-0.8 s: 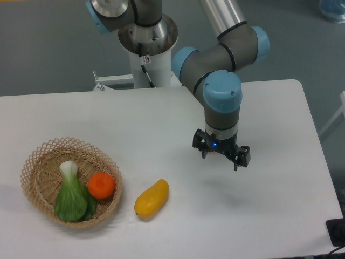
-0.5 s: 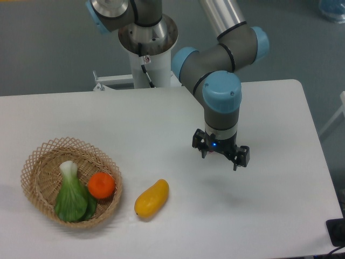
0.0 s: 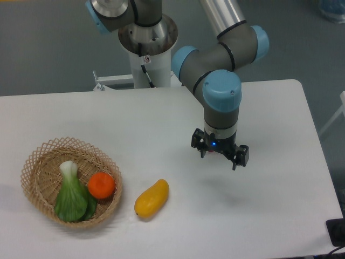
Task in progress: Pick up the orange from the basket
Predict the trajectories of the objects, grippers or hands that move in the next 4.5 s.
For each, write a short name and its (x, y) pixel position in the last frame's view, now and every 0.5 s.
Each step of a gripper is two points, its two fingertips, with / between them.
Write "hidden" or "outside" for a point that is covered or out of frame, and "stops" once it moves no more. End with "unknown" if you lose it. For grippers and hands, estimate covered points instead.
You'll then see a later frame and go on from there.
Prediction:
orange: (101, 185) (101, 185) (101, 185) (101, 185) (101, 185) (100, 185) (101, 185) (115, 183) (157, 179) (200, 174)
gripper: (235, 168)/(206, 156) (209, 173)/(178, 166) (168, 183)/(140, 170) (131, 195)/(107, 177) (108, 194)/(91, 173) (105, 196)/(89, 175) (101, 194)/(91, 181) (117, 194)/(103, 181) (160, 190)/(143, 179) (216, 180)/(197, 172)

